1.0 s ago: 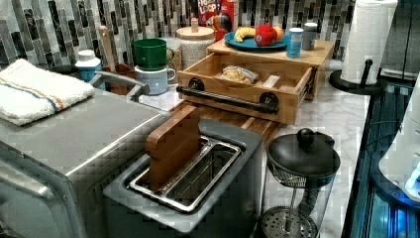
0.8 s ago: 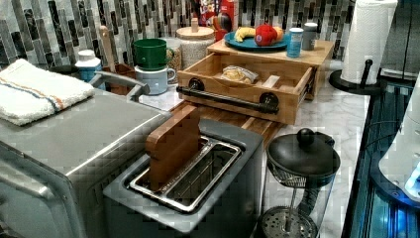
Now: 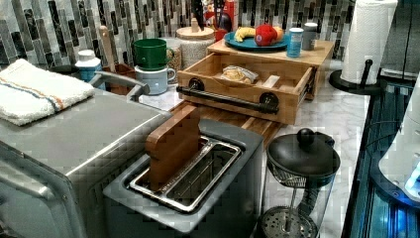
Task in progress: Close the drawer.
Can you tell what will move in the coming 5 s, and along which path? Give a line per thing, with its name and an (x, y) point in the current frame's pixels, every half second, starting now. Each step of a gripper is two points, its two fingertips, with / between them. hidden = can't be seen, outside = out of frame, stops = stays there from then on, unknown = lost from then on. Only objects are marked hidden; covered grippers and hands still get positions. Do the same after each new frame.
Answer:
wooden drawer with black handle: (243, 87) (243, 87) (243, 87) (243, 87) (244, 87) (244, 87) (247, 85) (251, 81) (257, 76) (262, 74) (263, 73)
black robot gripper: (200, 28)/(219, 28) (179, 48)/(208, 38) (182, 78)/(190, 76) (200, 99)/(203, 97) (212, 106)/(215, 103) (218, 106)/(220, 104) (221, 105)/(223, 103) (227, 97)/(230, 95) (234, 90)/(237, 88) (240, 84)/(242, 82) (241, 83)/(243, 81)

